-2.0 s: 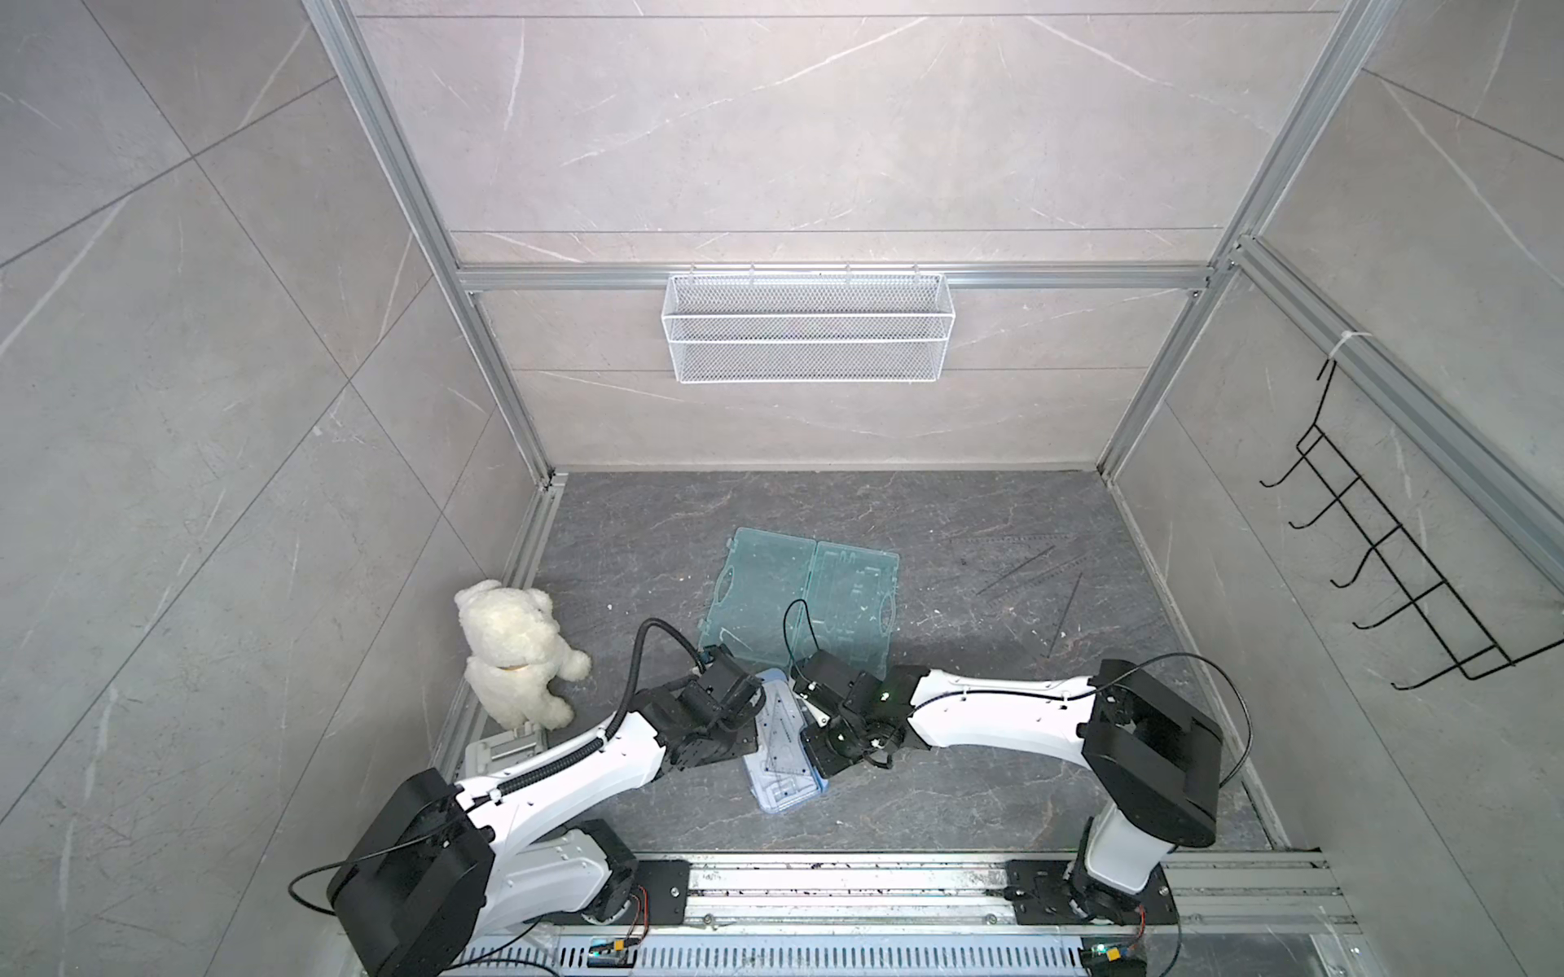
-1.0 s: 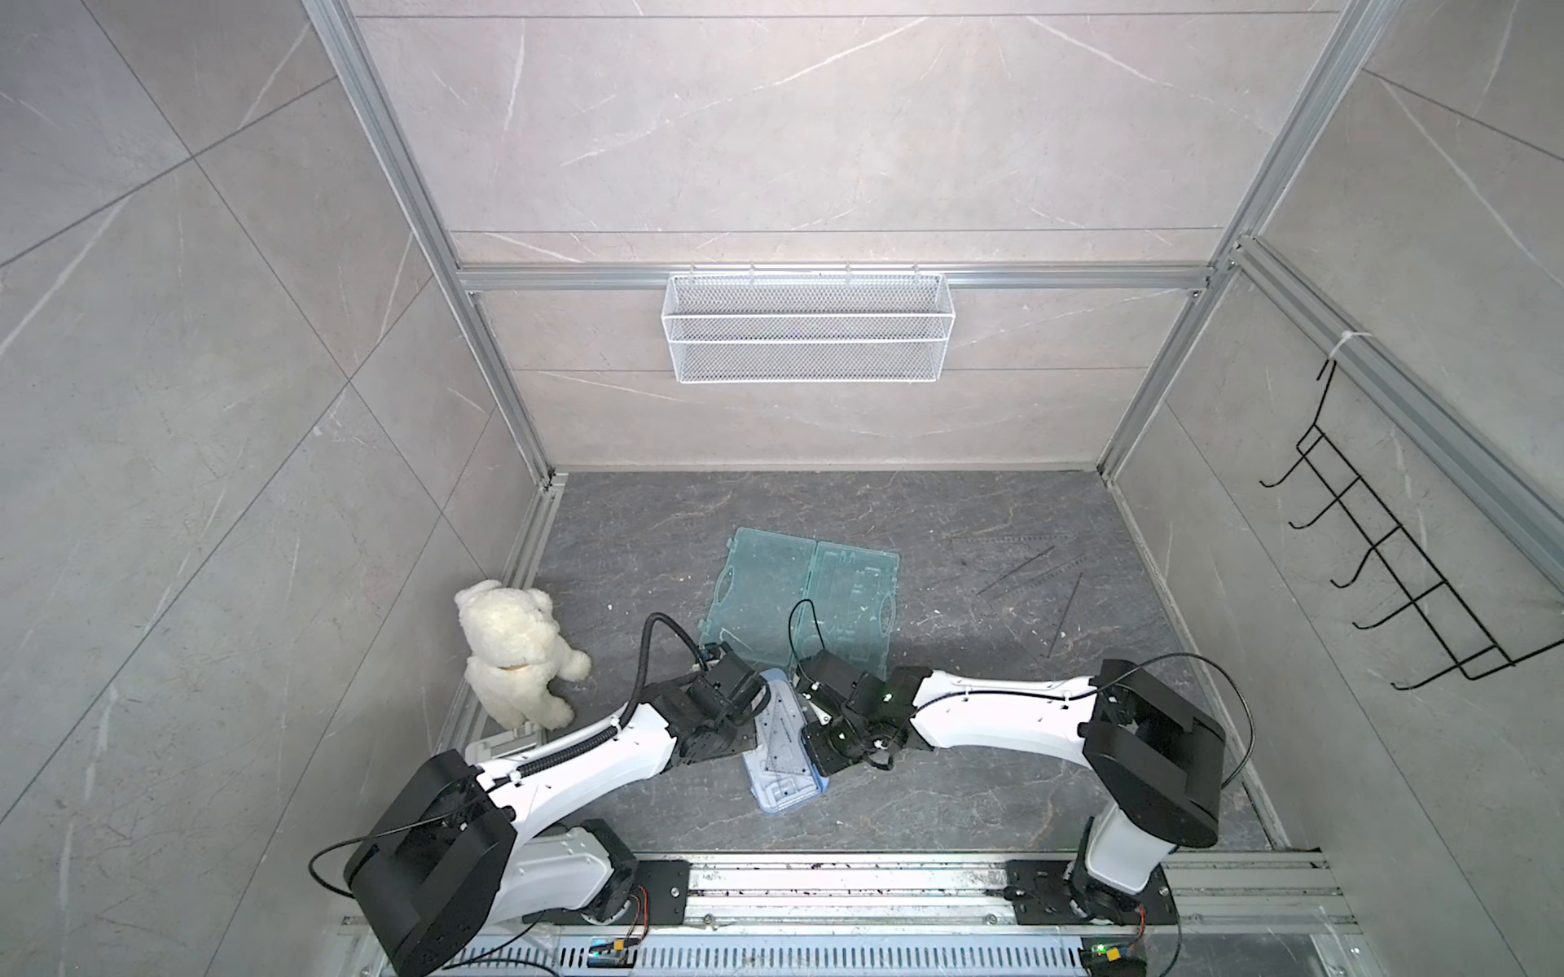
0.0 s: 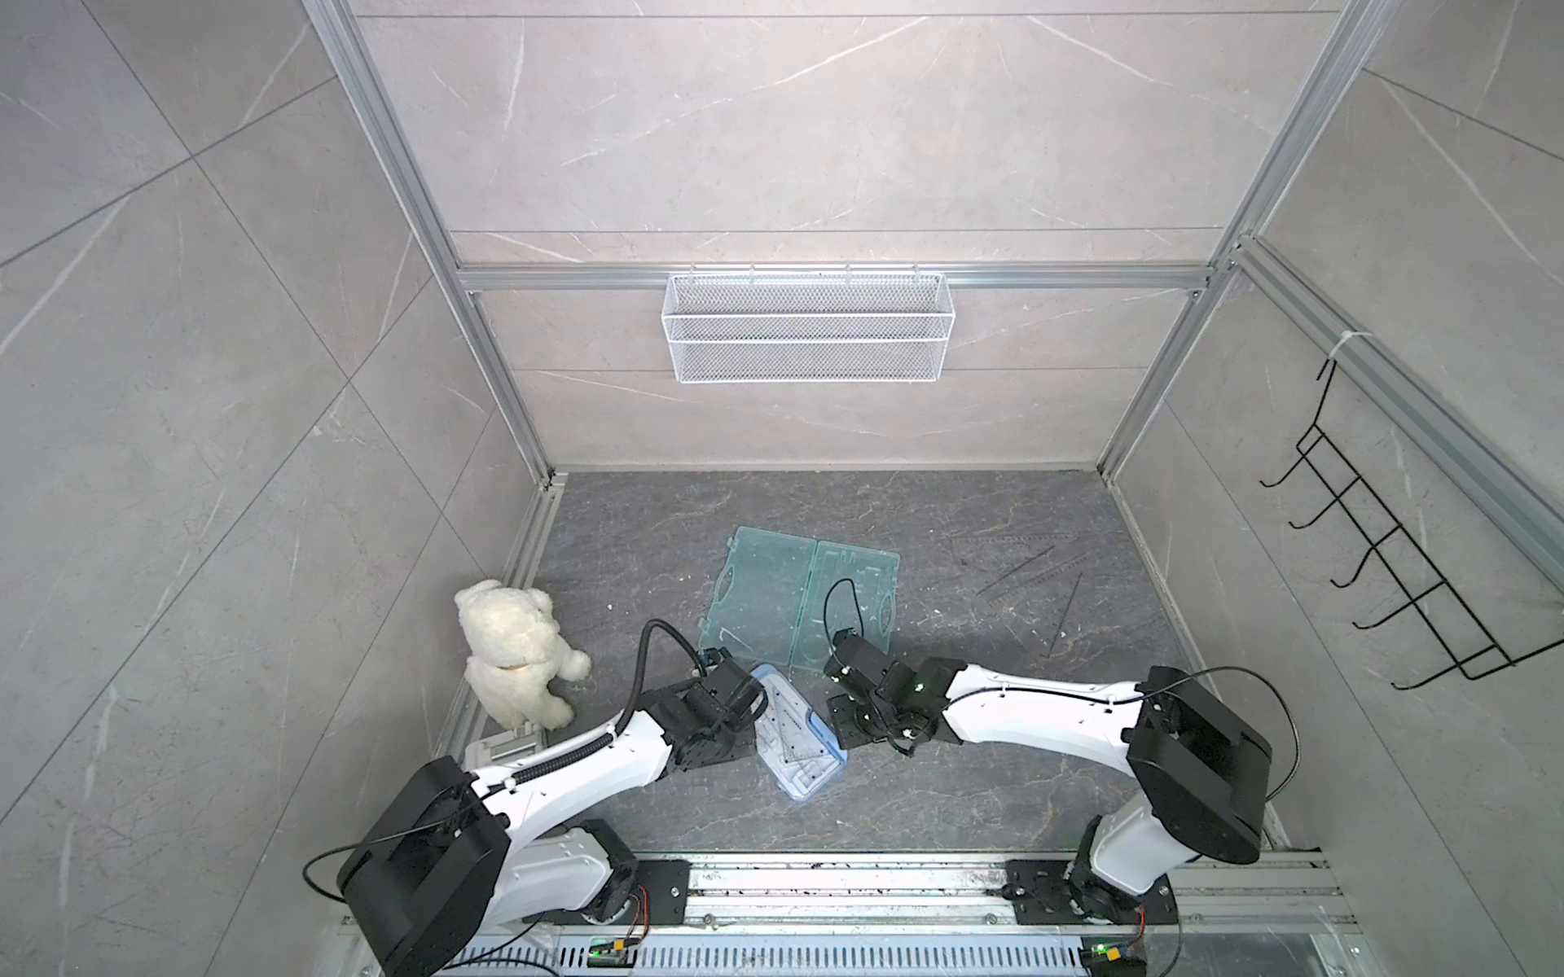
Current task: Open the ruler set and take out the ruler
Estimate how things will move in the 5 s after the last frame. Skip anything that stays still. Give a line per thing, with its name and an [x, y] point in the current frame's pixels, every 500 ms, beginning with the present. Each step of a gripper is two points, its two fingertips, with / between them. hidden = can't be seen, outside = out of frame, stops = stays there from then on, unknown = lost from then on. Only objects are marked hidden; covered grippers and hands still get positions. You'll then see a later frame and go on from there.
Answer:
robot's left gripper: [731, 737]/[732, 737] [729, 742]/[731, 742] [733, 737]/[734, 736] [728, 713]/[729, 712] [702, 705]/[728, 696] [721, 721]/[745, 707] [728, 719]/[751, 705] [735, 712]/[757, 699] [722, 706]/[725, 705] [728, 727]/[729, 726] [736, 721]/[737, 721]
robot's right gripper: [830, 724]/[859, 715] [836, 713]/[861, 706] [841, 743]/[864, 733] [831, 767]/[854, 755] [835, 733]/[859, 725] [822, 730]/[845, 723] [816, 727]/[838, 720] [815, 725]/[837, 719] [812, 721]/[834, 715] stops

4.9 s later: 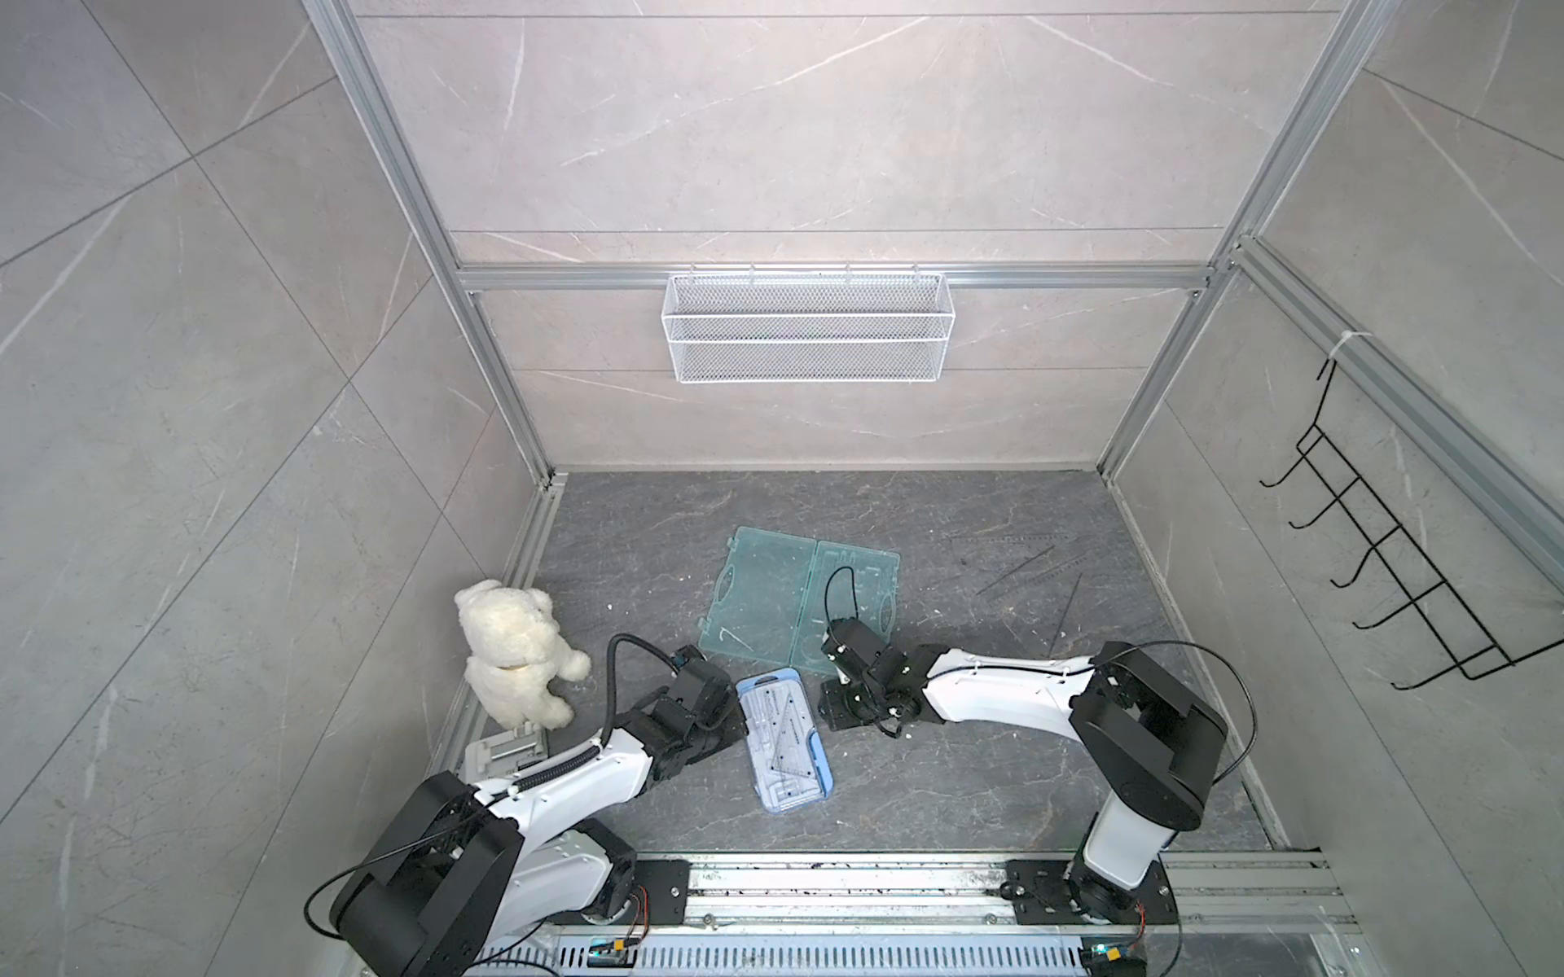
robot's left gripper: [736, 721]/[737, 721] [737, 721]/[738, 720] [737, 721]/[738, 721] [738, 720]/[739, 719] [697, 713]/[731, 696] [587, 692]/[646, 655] [598, 692]/[662, 664] [683, 719]/[739, 697] [684, 724]/[735, 693] [690, 749]/[741, 716] [685, 766]/[738, 728]
robot's right gripper: [819, 712]/[842, 707] [811, 713]/[832, 708] [811, 715]/[831, 712] [797, 716]/[816, 712] [787, 711]/[805, 708] [748, 720]/[767, 712] [752, 735]/[774, 723] [784, 742]/[808, 730] [773, 756]/[801, 741] stops

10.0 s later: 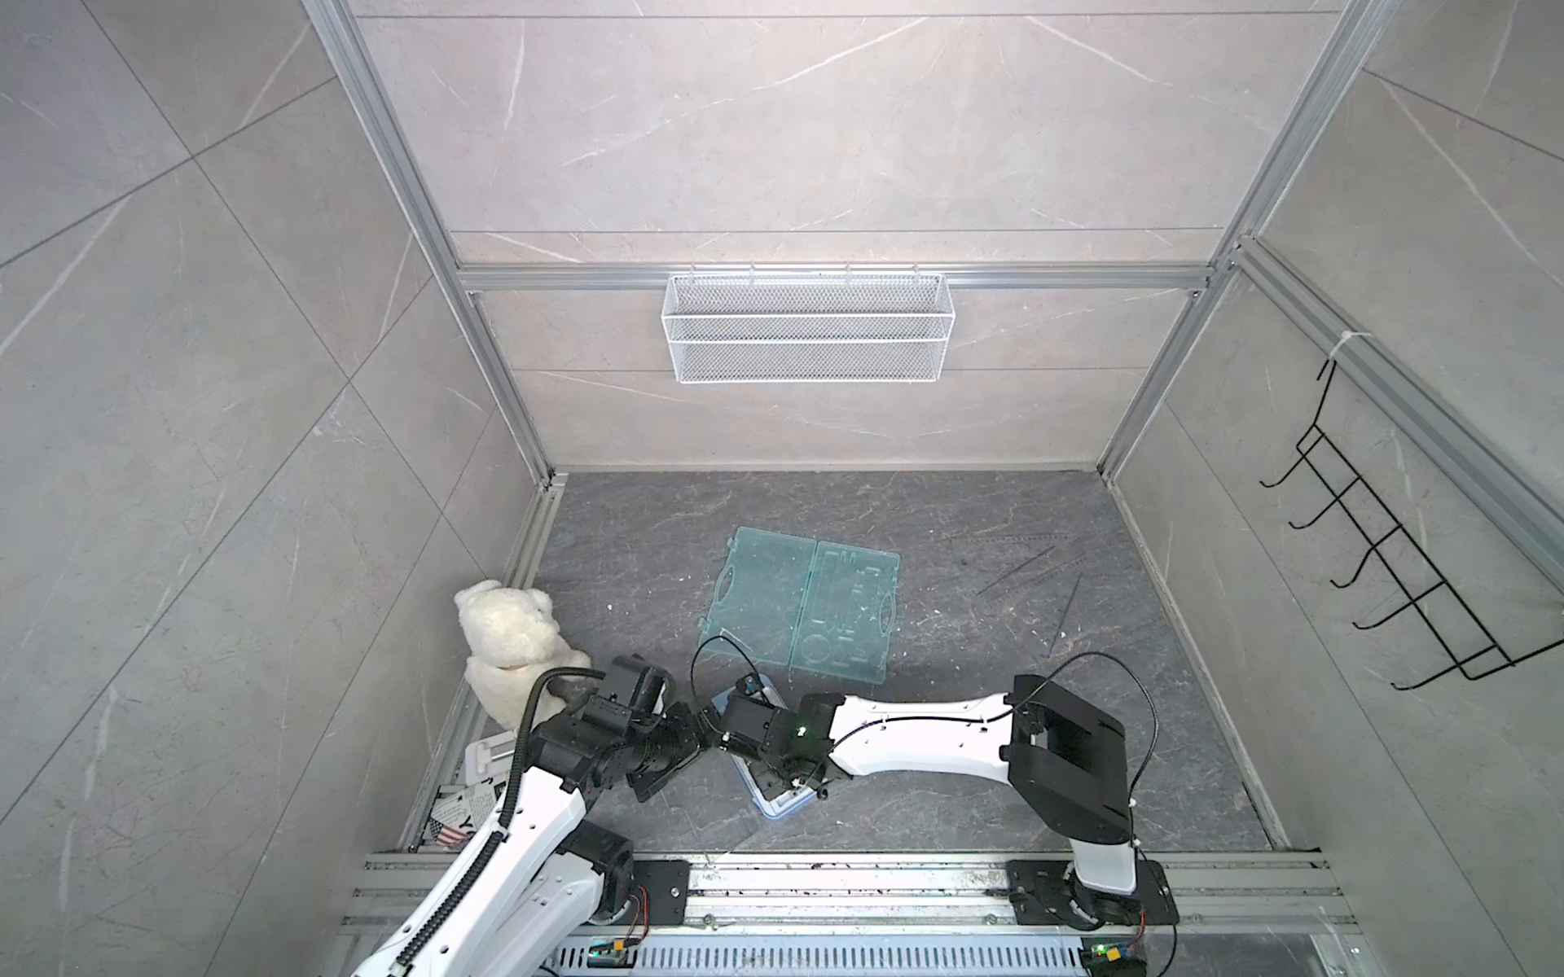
robot's left gripper: [678, 768]/[730, 728] [679, 766]/[731, 727] [693, 731]/[745, 699] [781, 682]/[840, 678] [848, 673]/[907, 681] [851, 674]/[909, 686] [854, 675]/[911, 687] [855, 674]/[912, 687] [811, 663]/[868, 667] [705, 648]/[752, 619] [684, 700]/[721, 659]
robot's right gripper: [770, 764]/[786, 753] [770, 750]/[787, 739] [820, 713]/[838, 706] [906, 675]/[925, 673] [987, 662]/[1006, 666] [1057, 678]/[1075, 687] [1086, 692]/[1103, 705] [1083, 688]/[1103, 704] [1045, 645]/[1070, 661] [868, 661]/[892, 653] [787, 748]/[808, 725]

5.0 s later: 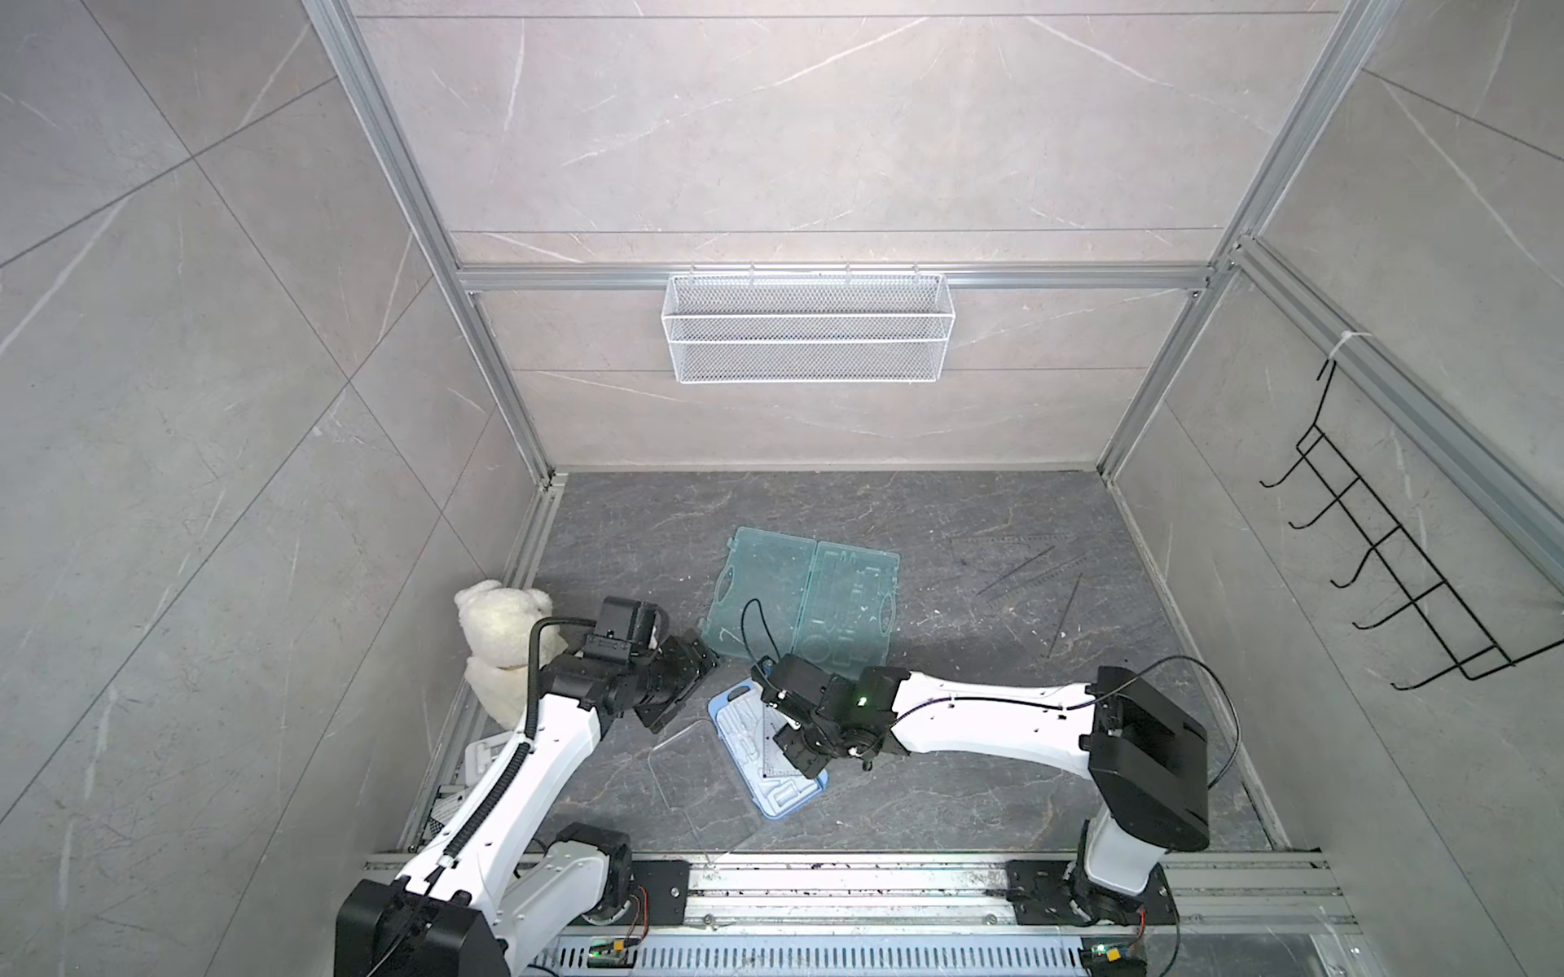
robot's left gripper: [684, 701]/[722, 660] [720, 715]/[751, 686] [769, 751]/[806, 732] [762, 733]/[804, 720] [759, 736]/[803, 732] [763, 734]/[806, 730] [763, 735]/[804, 730] [768, 736]/[807, 731] [780, 737]/[816, 733] [794, 746]/[828, 744] [809, 743]/[840, 743]
robot's right gripper: [785, 750]/[806, 726] [841, 683]/[871, 670] [867, 684]/[898, 676] stops

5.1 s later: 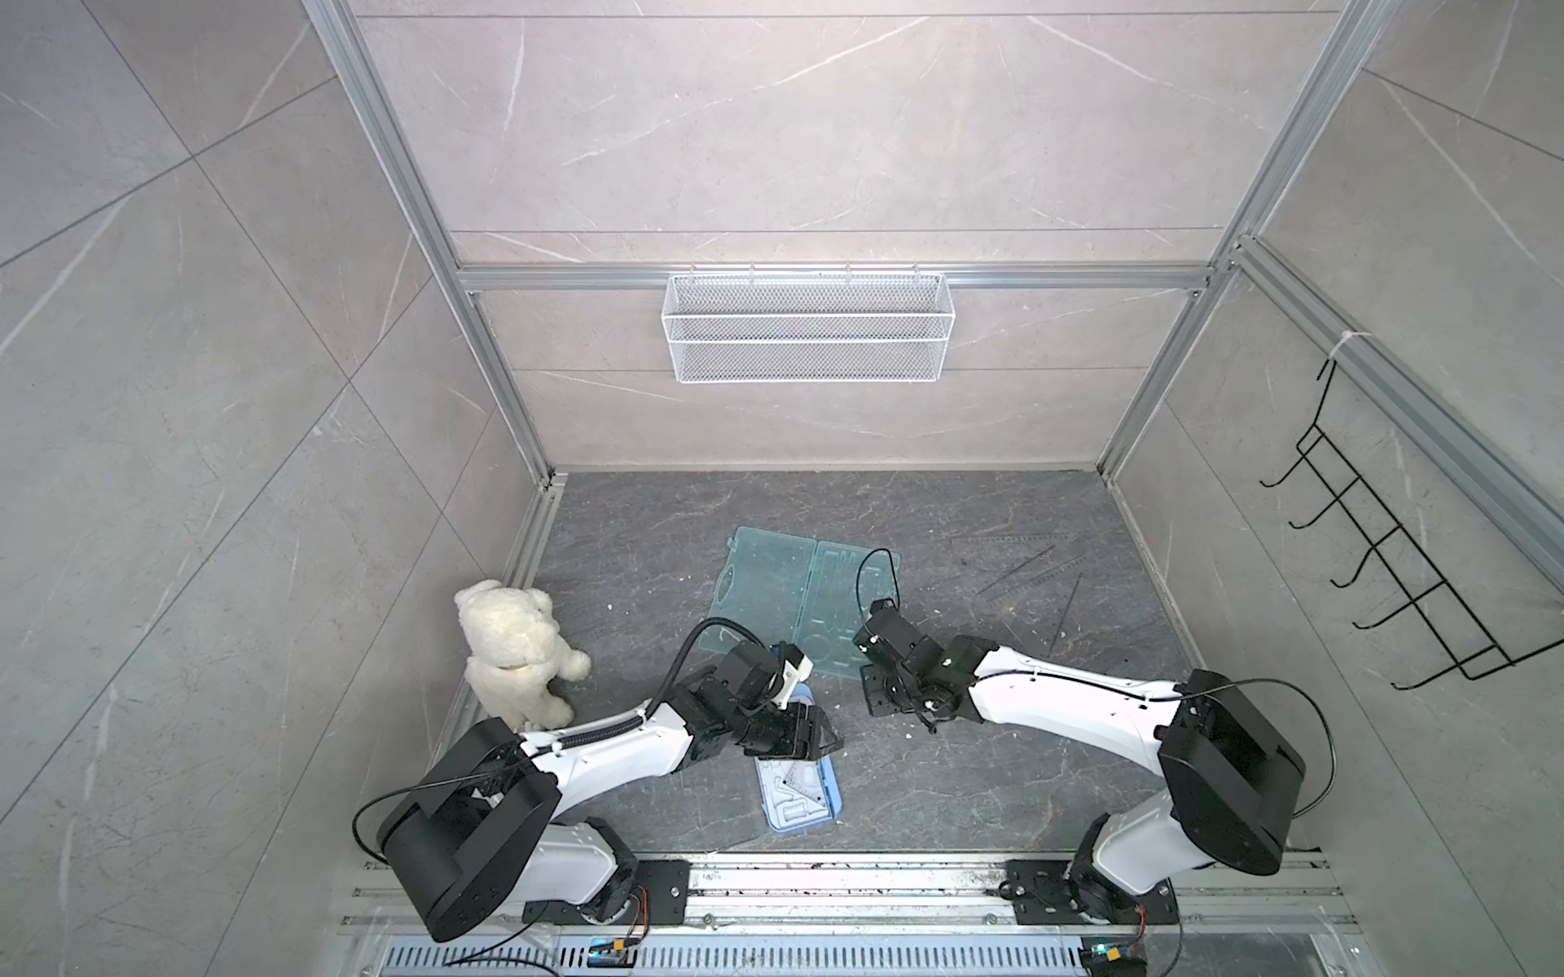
clear triangle ruler: [802, 769] [802, 769] [802, 769] [802, 769] [802, 769] [802, 769] [803, 769] [812, 768] [840, 756] [891, 720] [982, 679]
robot's left gripper: [810, 745]/[842, 744] [797, 709]/[830, 709] [770, 727]/[804, 722] [771, 727]/[804, 722] [769, 731]/[804, 725] [769, 731]/[804, 724] [769, 730]/[804, 724] [769, 732]/[804, 725] [770, 731]/[805, 725] [779, 704]/[814, 702] [810, 669]/[844, 672]
robot's right gripper: [866, 688]/[897, 681] [862, 686]/[889, 681] [838, 714]/[855, 714] [819, 710]/[834, 713] [814, 711]/[827, 714] [815, 714]/[825, 716] [815, 715]/[823, 717] [818, 716]/[821, 717] [820, 714]/[821, 714] [865, 667]/[866, 668] [970, 640]/[971, 641]

